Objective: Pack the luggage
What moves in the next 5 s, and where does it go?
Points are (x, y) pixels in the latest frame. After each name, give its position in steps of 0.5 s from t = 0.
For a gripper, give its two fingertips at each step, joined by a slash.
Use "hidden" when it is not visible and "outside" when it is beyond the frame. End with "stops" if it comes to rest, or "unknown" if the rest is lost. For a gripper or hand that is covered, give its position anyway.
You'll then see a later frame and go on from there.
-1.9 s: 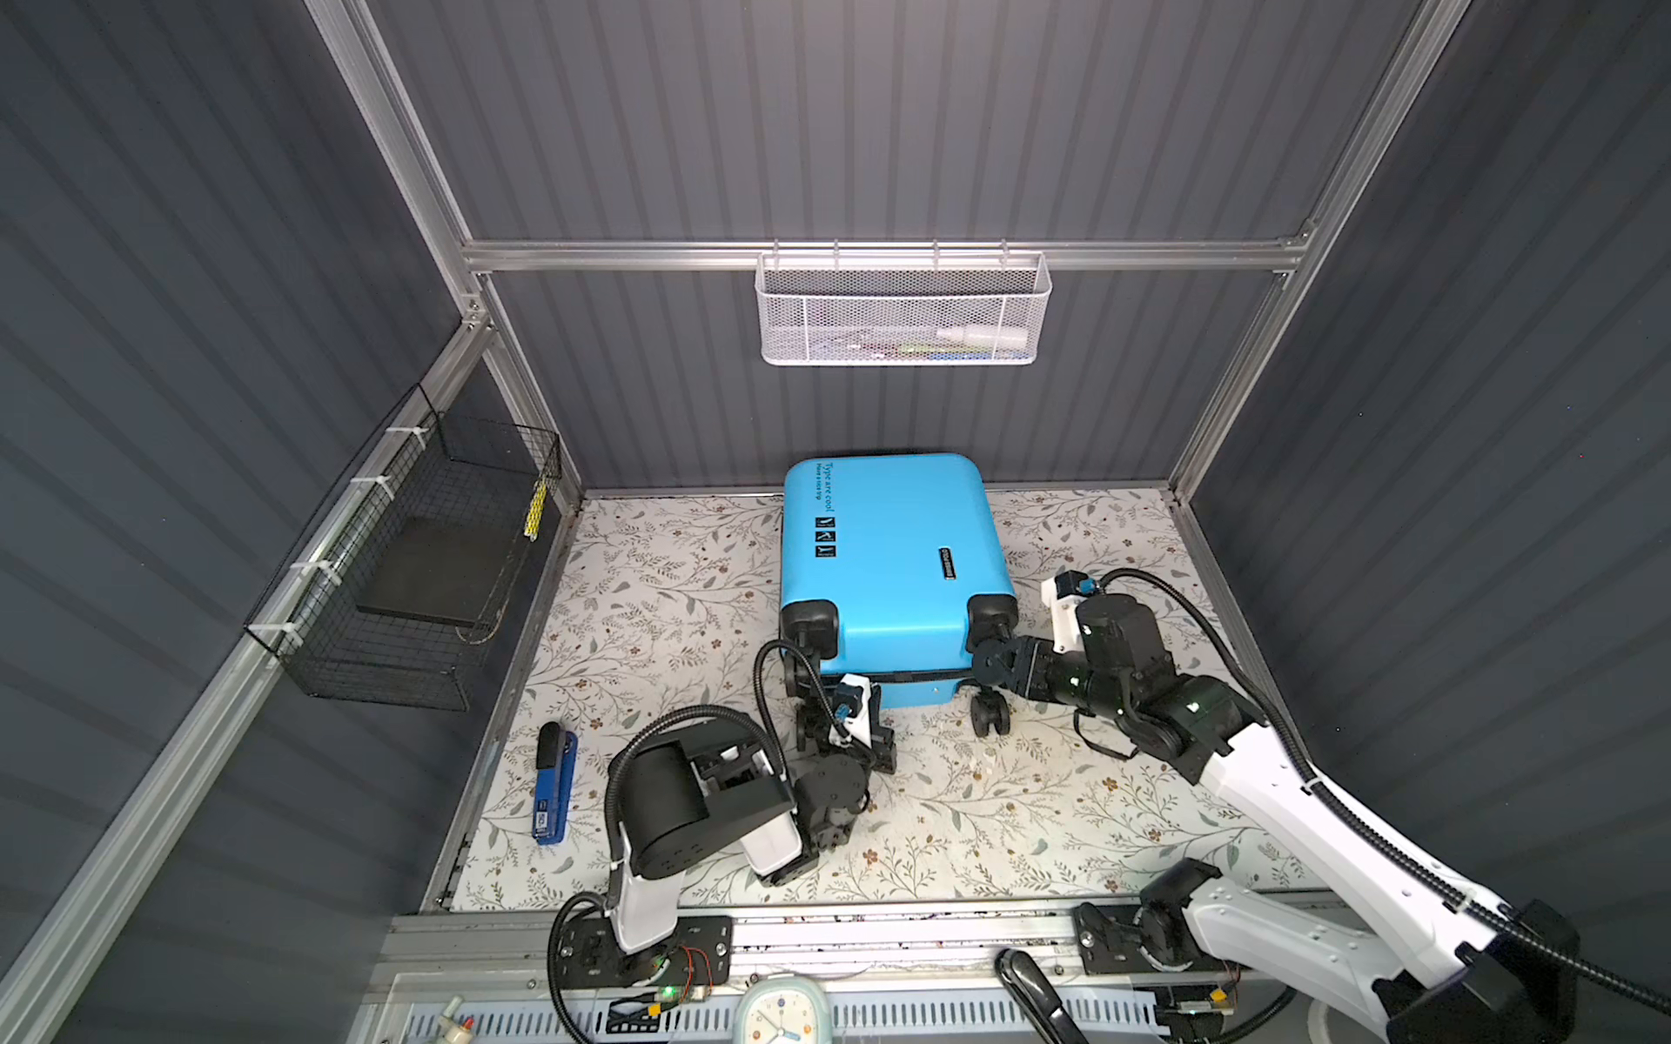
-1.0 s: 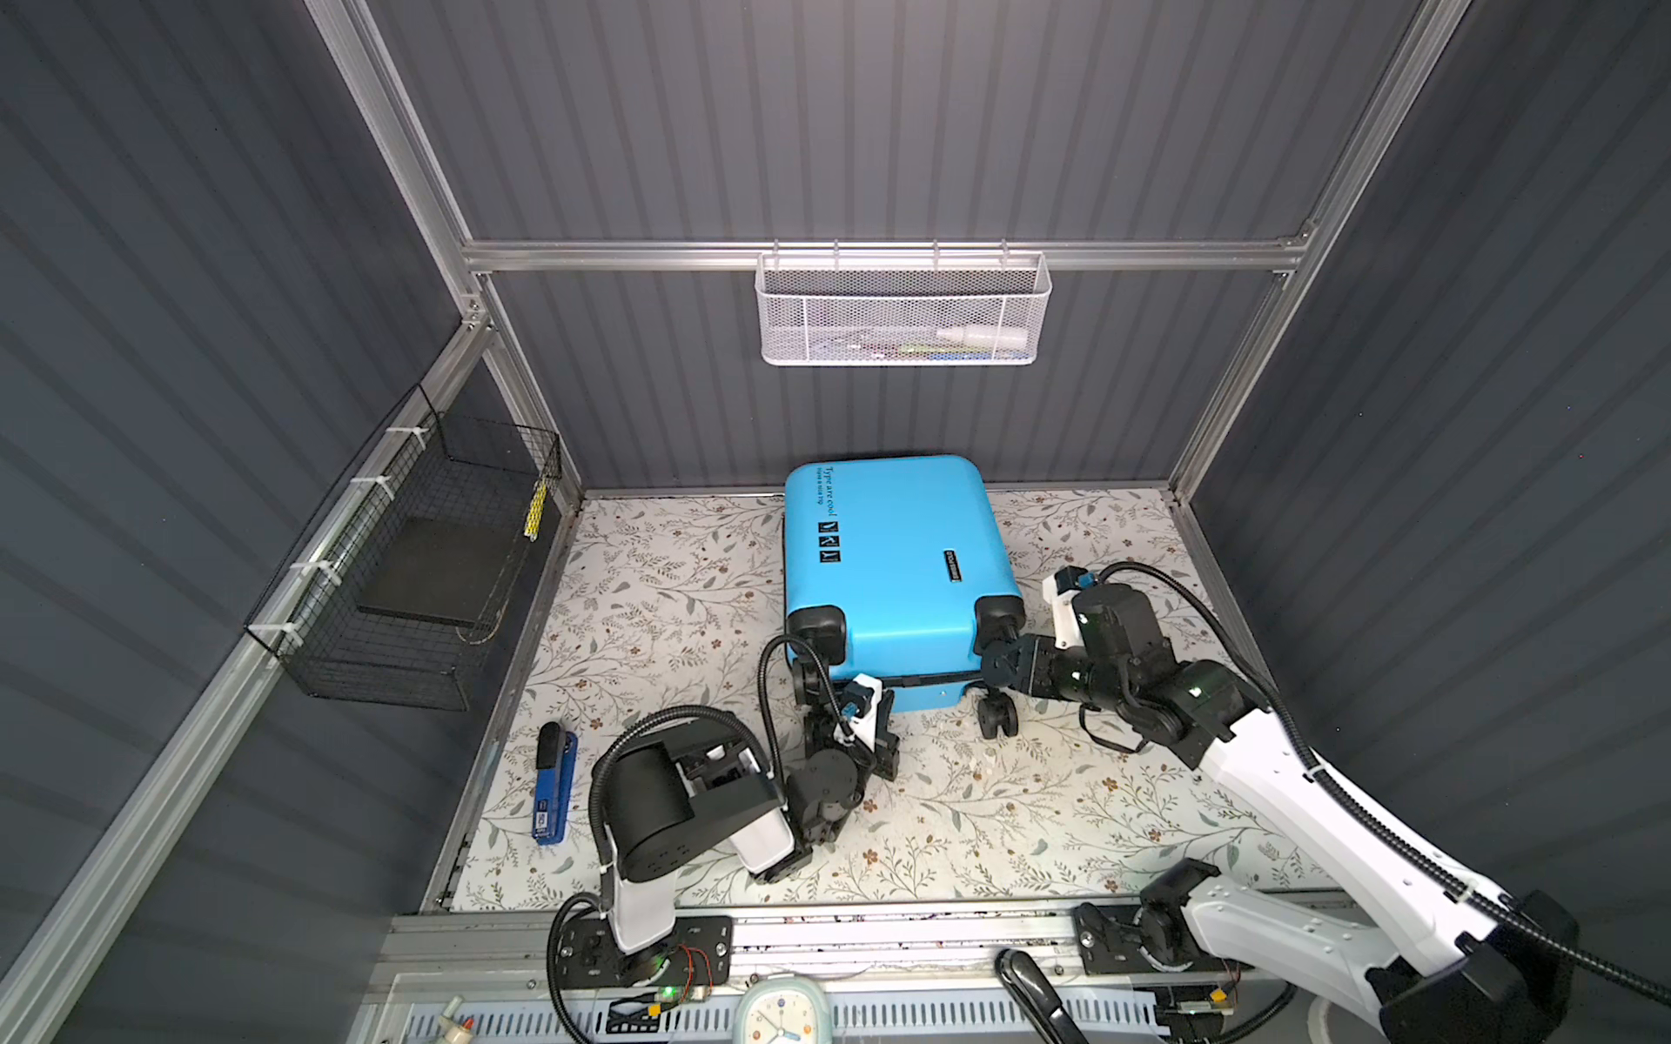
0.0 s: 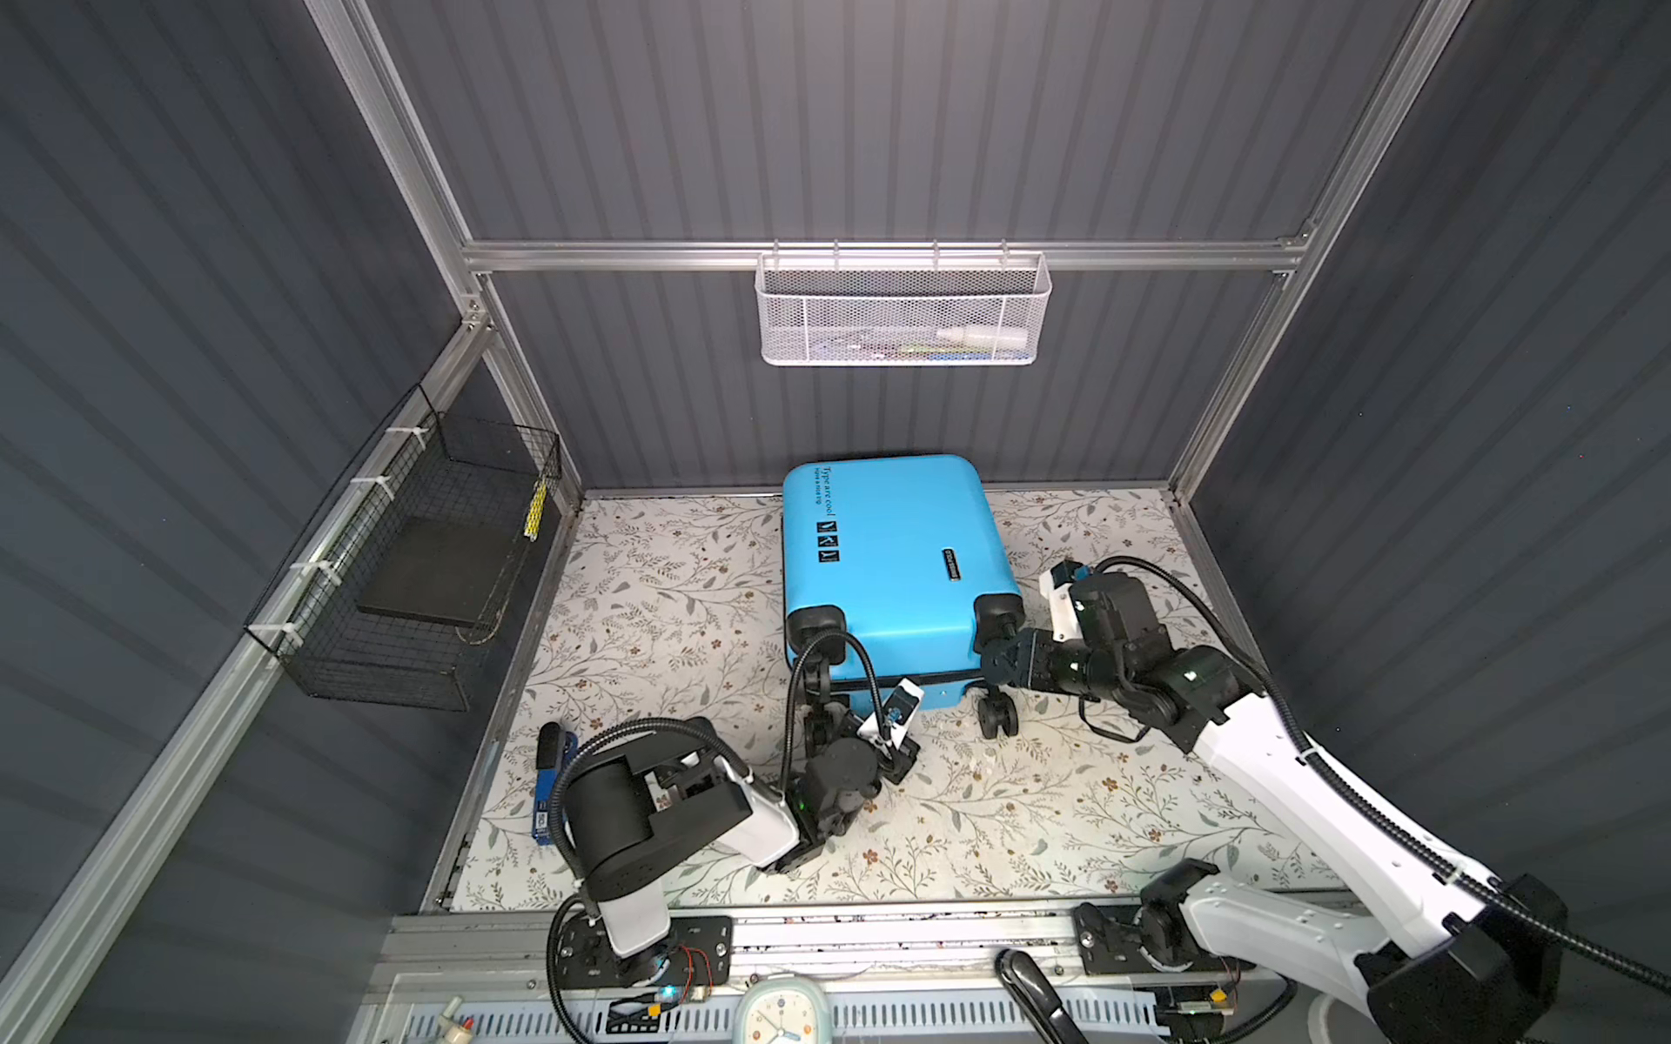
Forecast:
blue hard-shell suitcase: (898, 582) (895, 582) (895, 582) (895, 582) (893, 585) (895, 589) (895, 590) (895, 590) (895, 590) (879, 587) (861, 584)
robot's left gripper: (909, 699)/(911, 700) (952, 689)/(954, 690) (982, 685)/(983, 686) (985, 684)/(986, 685) (983, 692)/(985, 693) (963, 678)/(1008, 714) (930, 632)/(1000, 674) (934, 497)/(1019, 519) (941, 569)/(1017, 584) (914, 567)/(990, 580) (877, 589)/(953, 596)
robot's right gripper: (998, 653)/(1022, 657) (997, 649)/(1021, 652) (996, 648)/(1021, 652) (993, 650)/(1017, 653) (994, 631)/(1034, 638) (1025, 598)/(1072, 612) (1069, 603)/(1123, 633) (1062, 665)/(1084, 685) (1040, 666)/(1048, 674) (994, 676)/(1003, 682) (961, 683)/(974, 691)

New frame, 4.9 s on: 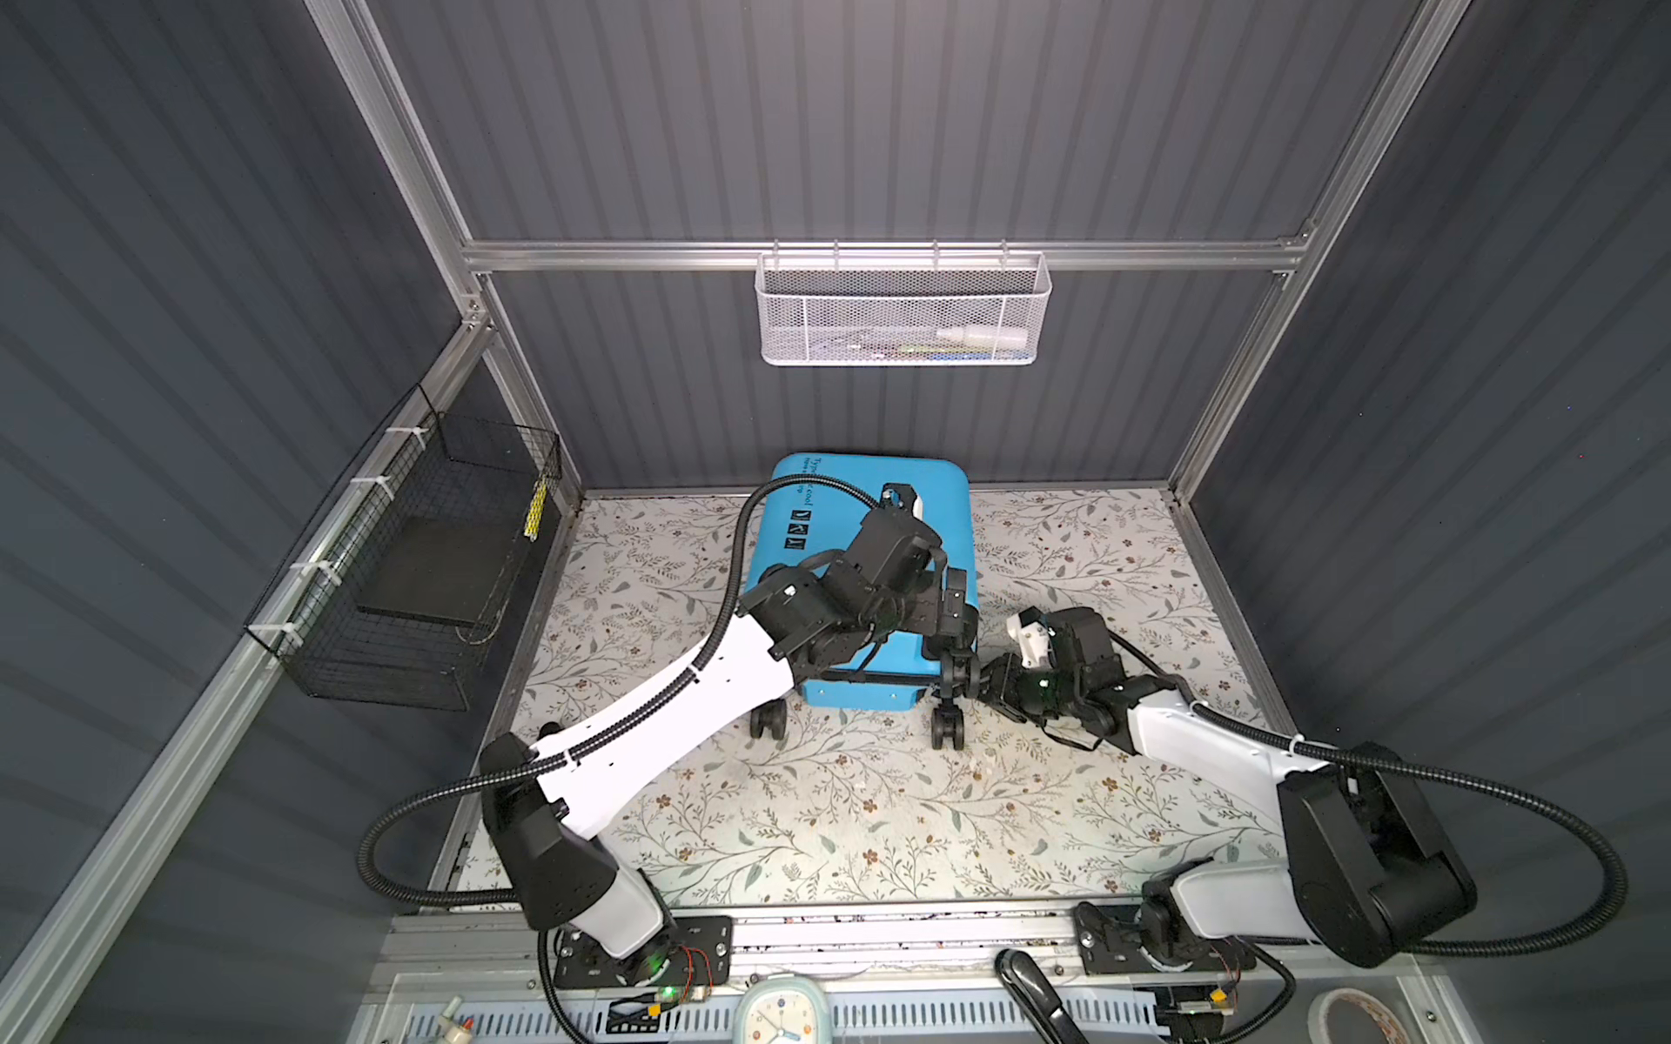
robot's left gripper: (882, 579)/(959, 589) (913, 637)/(992, 649) (908, 677)/(984, 683) (930, 683)/(984, 690) (942, 680)/(973, 685) stops
robot's right gripper: (962, 684)/(972, 691) (990, 671)/(1023, 684) (1016, 683)/(1067, 701) (1004, 725)/(1047, 739) (985, 746)/(1014, 747) (973, 741)/(990, 736) (952, 725)/(963, 720) (937, 708)/(948, 703) stops

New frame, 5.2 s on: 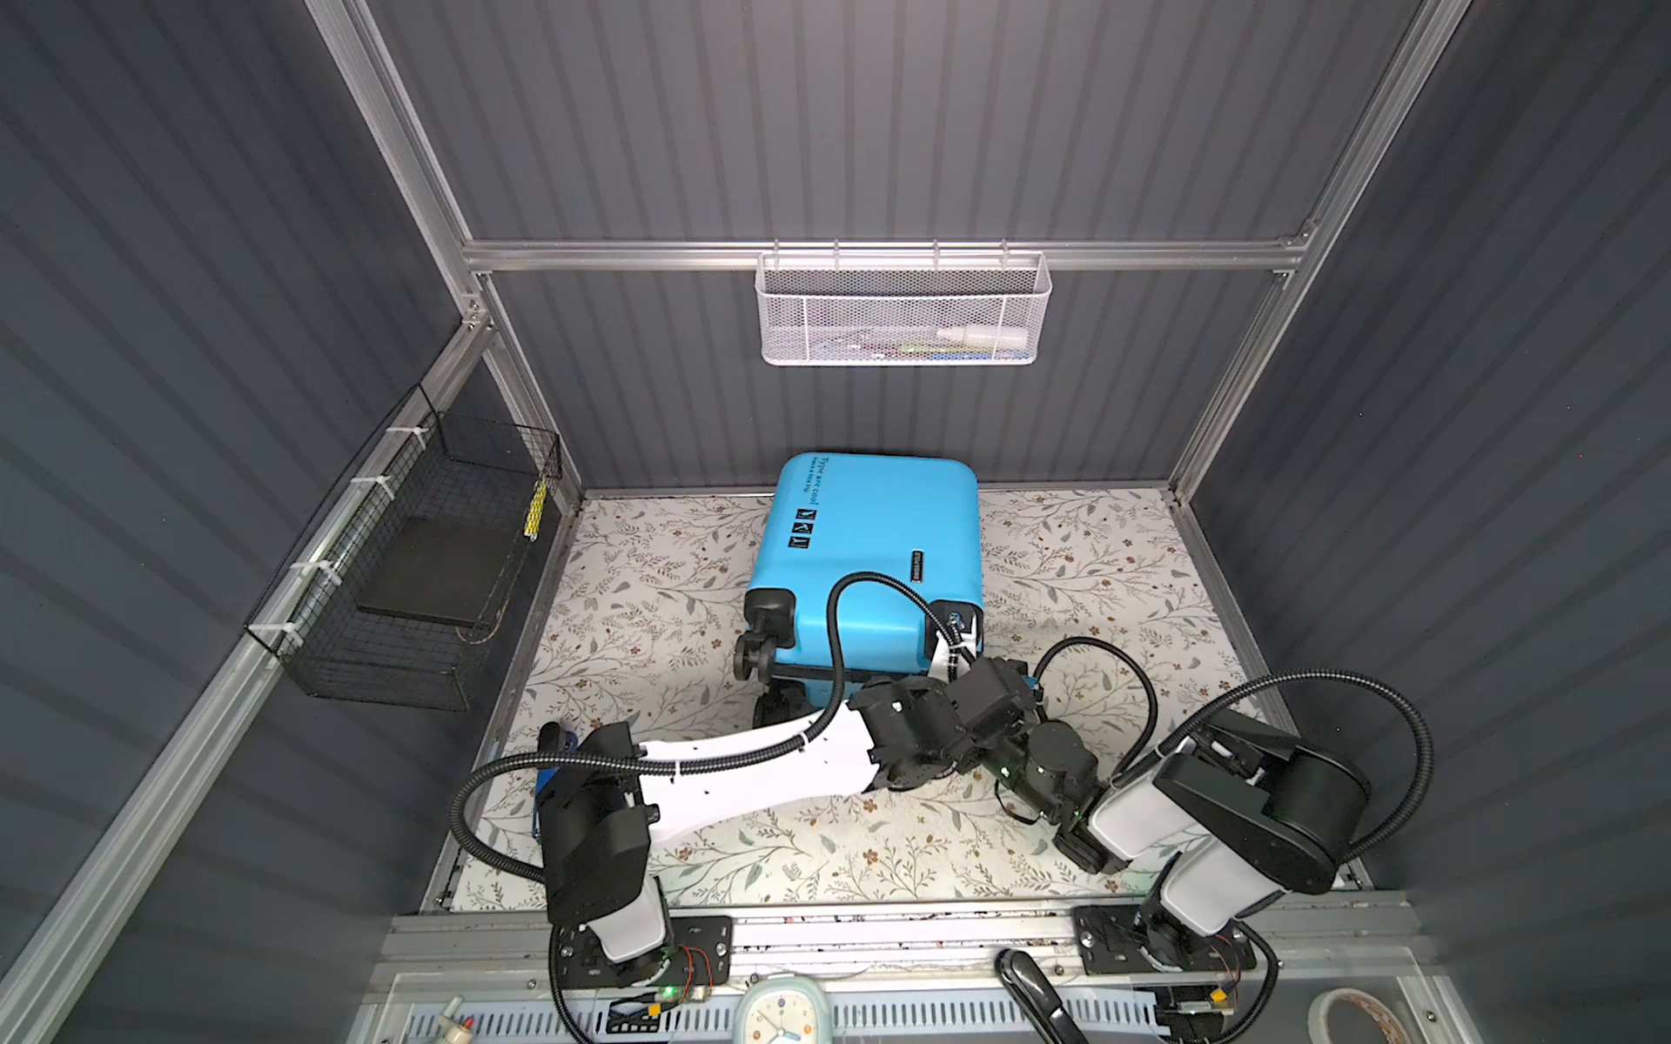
robot's right gripper: (930, 698)/(935, 696) (928, 693)/(929, 693) (939, 693)/(941, 693) (955, 691)/(956, 691) (954, 697)/(955, 697) (961, 703)/(976, 701) (970, 707)/(992, 703) (974, 712)/(1003, 704) (956, 725)/(987, 713) (947, 705)/(985, 691) (944, 697)/(977, 688)

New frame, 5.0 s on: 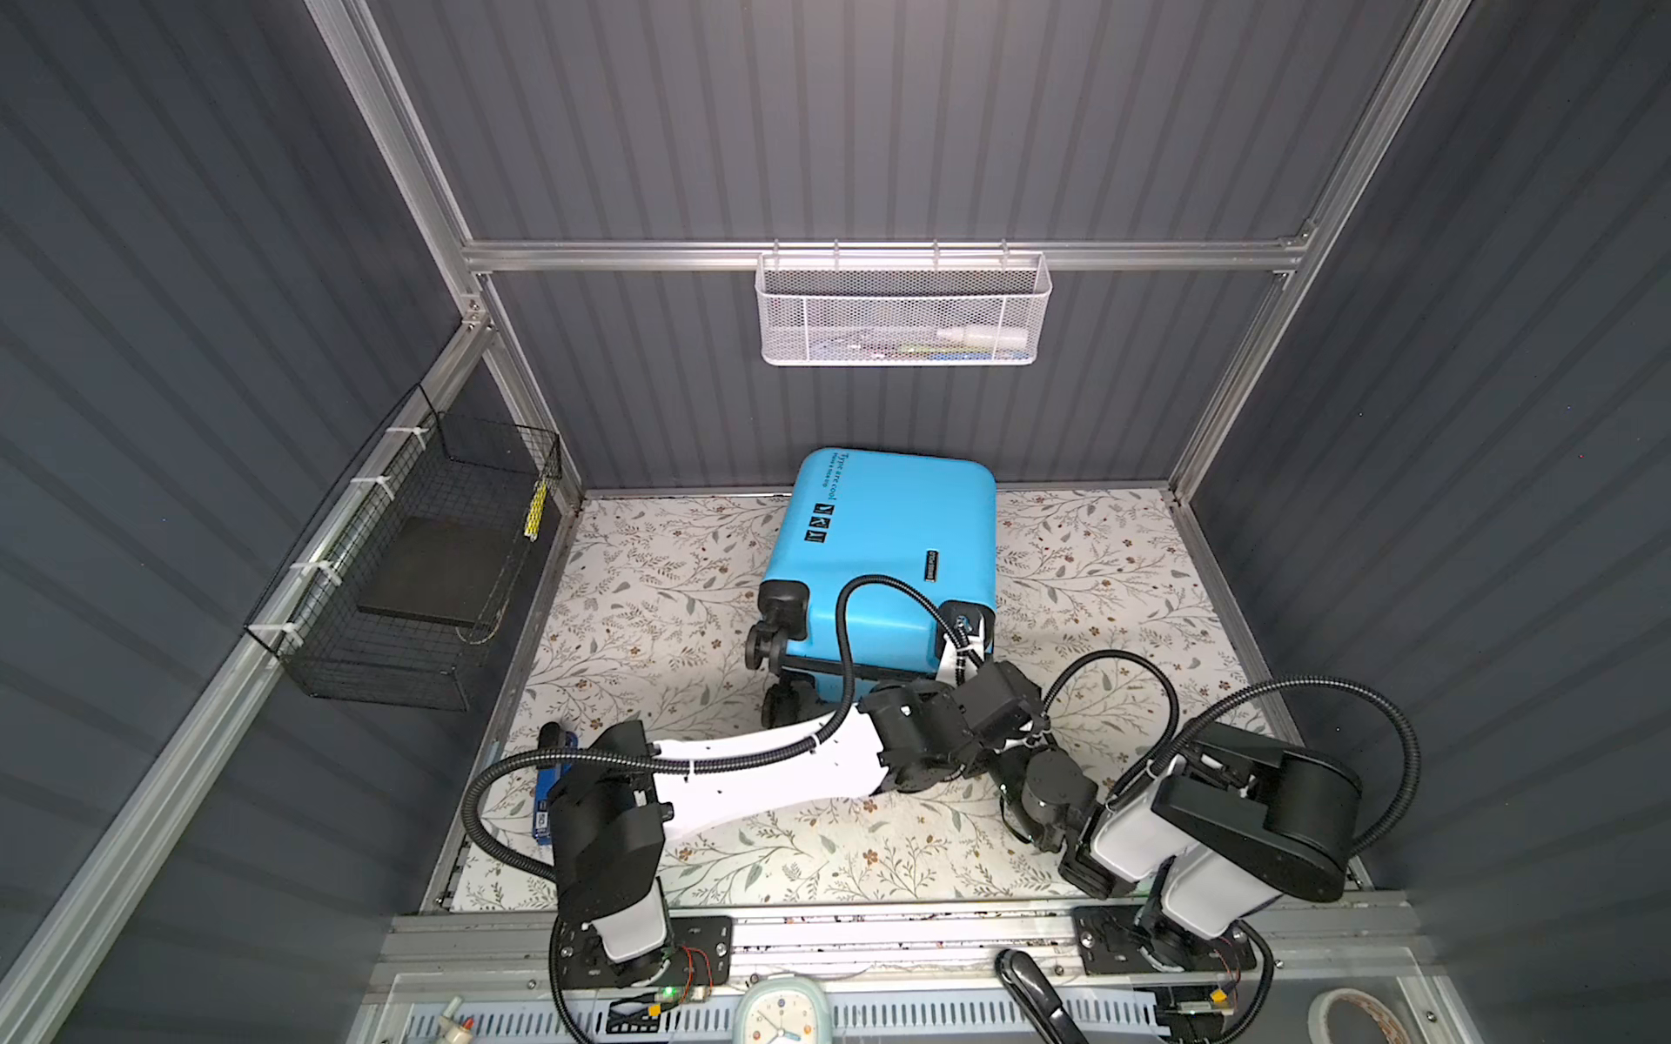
robot's right gripper: (944, 697)/(977, 688) (943, 695)/(968, 688) (937, 693)/(956, 687) (933, 698)/(955, 692) (942, 724)/(971, 711) (948, 718)/(972, 706) (937, 710)/(961, 698) (930, 704)/(952, 693) (928, 693)/(944, 686) (930, 689)/(938, 686) (926, 684)/(930, 683)

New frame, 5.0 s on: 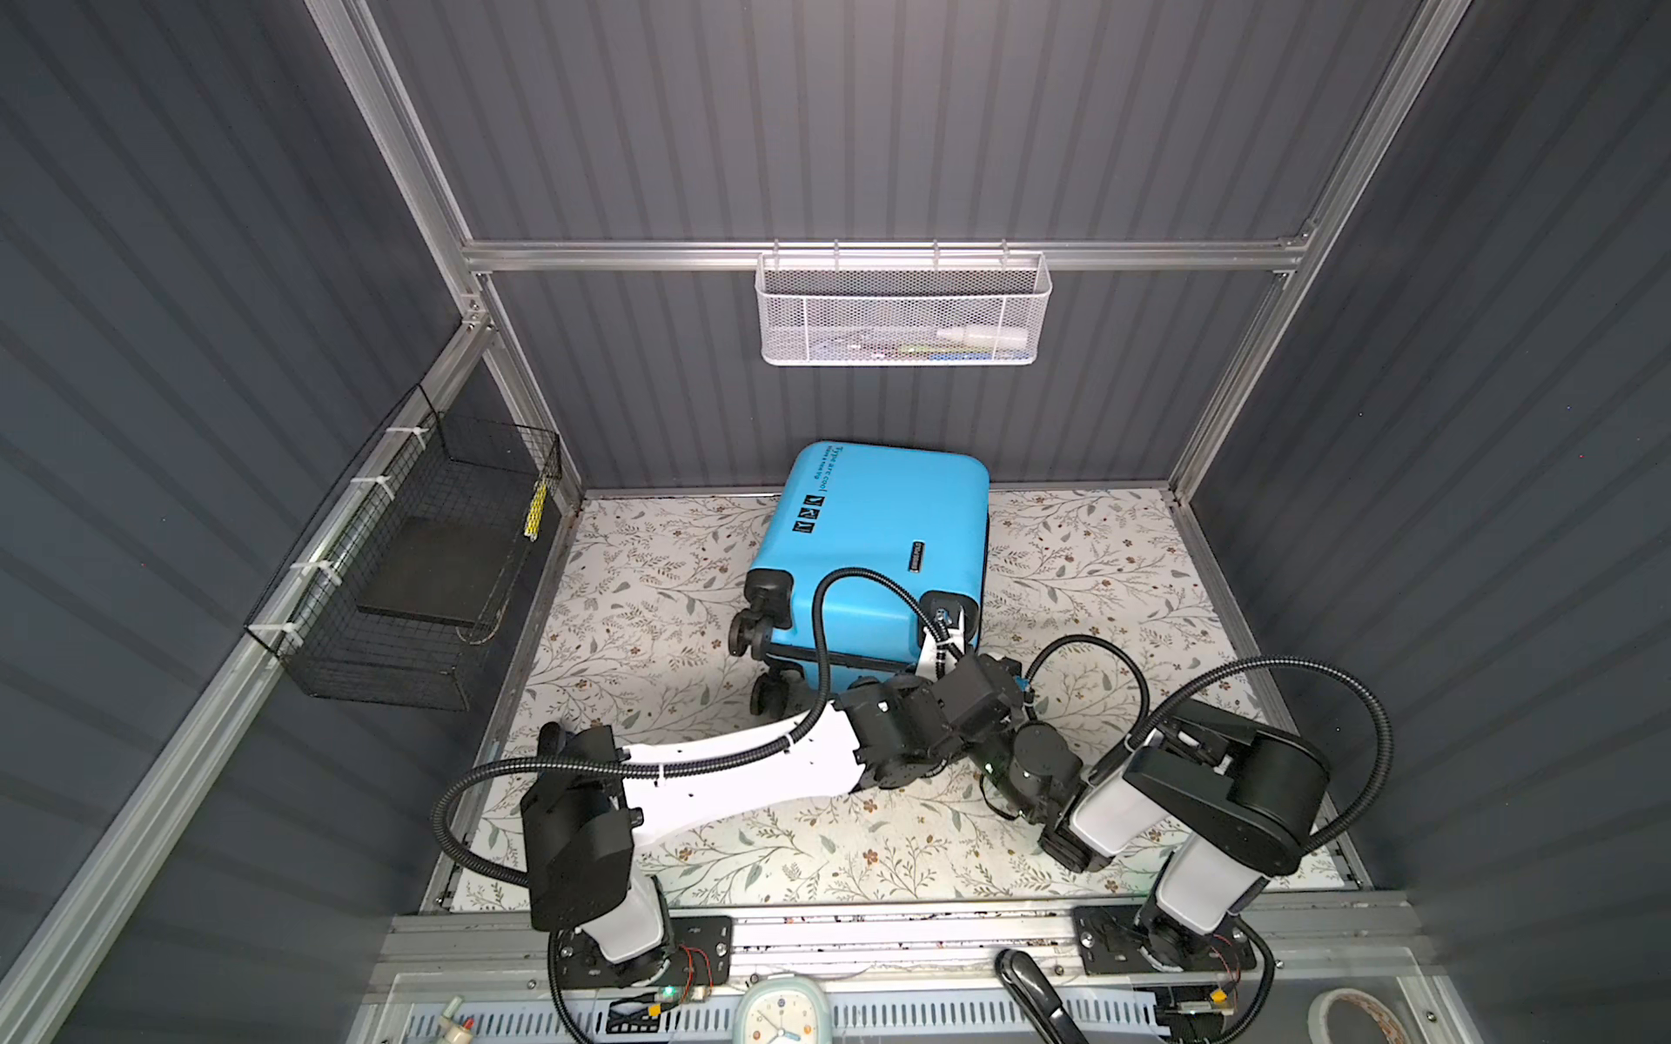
robot's right gripper: (926, 684)/(929, 683) (931, 687)/(933, 686) (941, 693)/(942, 692) (964, 694)/(965, 694) (1018, 695)/(1019, 695) (977, 702)/(989, 699) (959, 706)/(981, 697) (942, 705)/(970, 695) (946, 688)/(973, 683) stops

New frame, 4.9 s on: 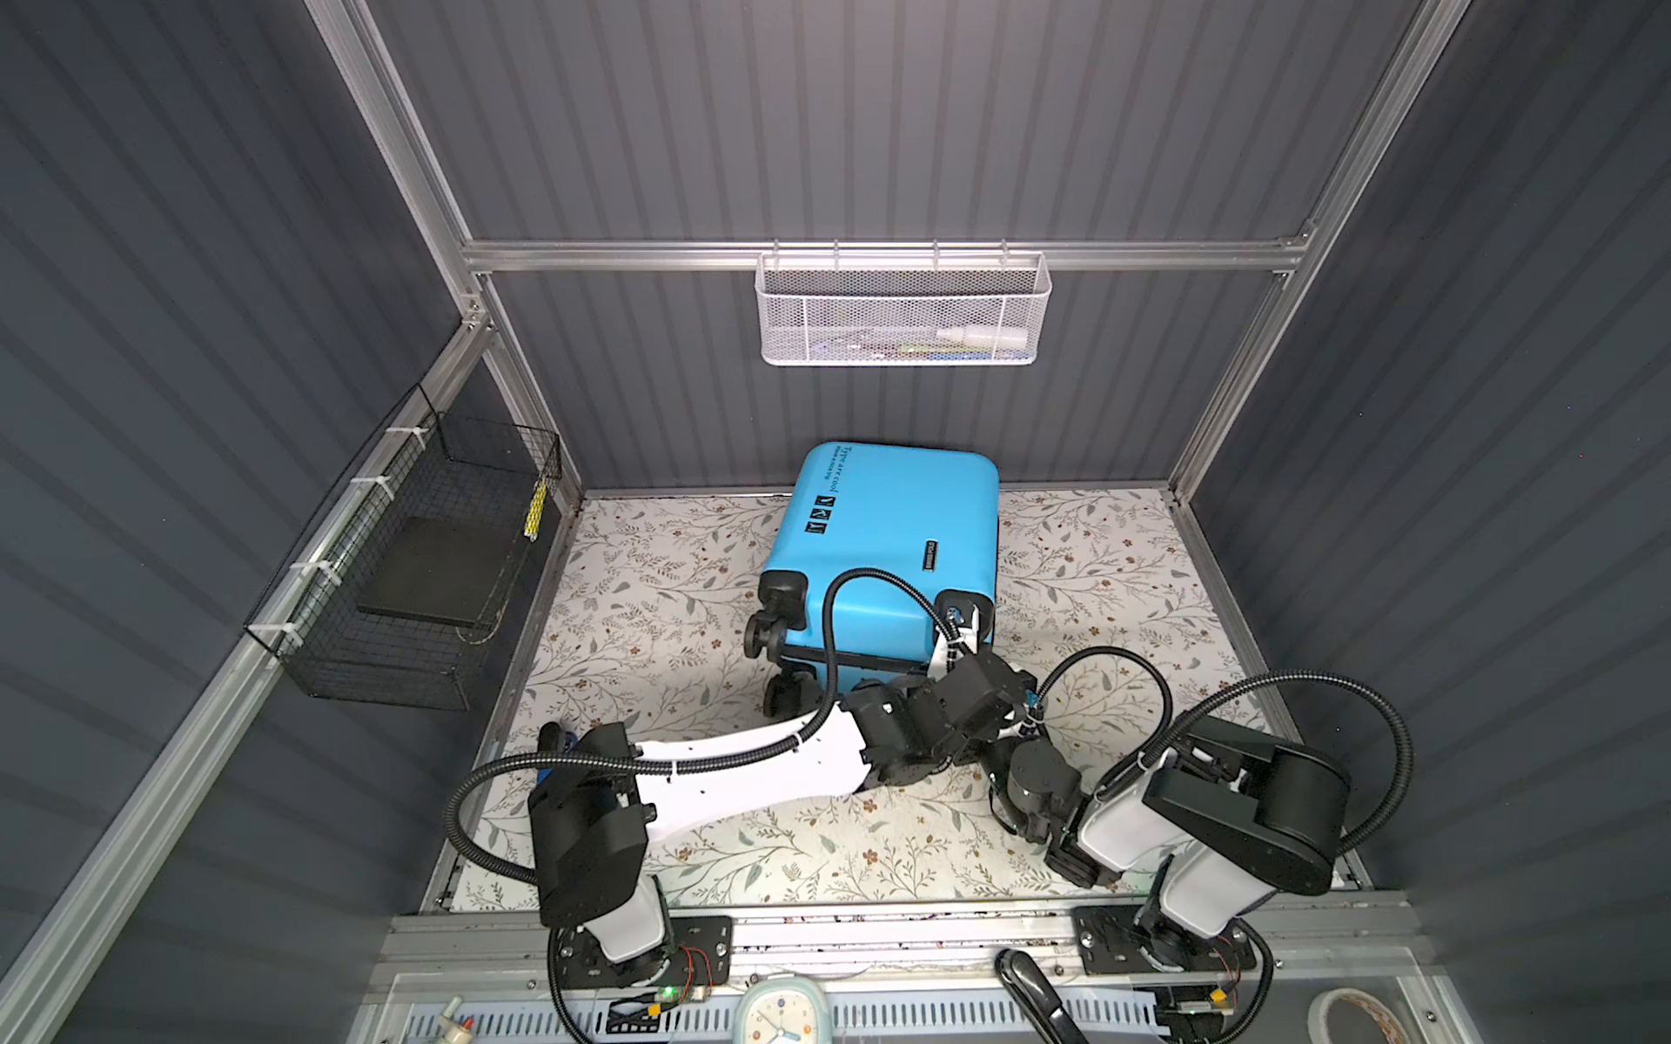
robot's left gripper: (959, 673)/(991, 678) (957, 671)/(989, 676) (956, 668)/(988, 673) (957, 671)/(989, 676) (972, 676)/(1003, 680) (976, 675)/(1007, 678) (980, 682)/(1011, 686) (979, 686)/(1010, 690) (957, 699)/(987, 703) (943, 703)/(974, 708) (942, 704)/(973, 709)
robot's right gripper: (947, 685)/(968, 681) (946, 683)/(964, 680) (948, 680)/(950, 680) (951, 685)/(952, 685) (969, 689)/(970, 689) (976, 684)/(978, 684) (1001, 680)/(1002, 680) (1041, 655)/(1043, 656) (1049, 656)/(1050, 657) (1011, 681)/(1033, 682) (989, 704)/(1009, 699)

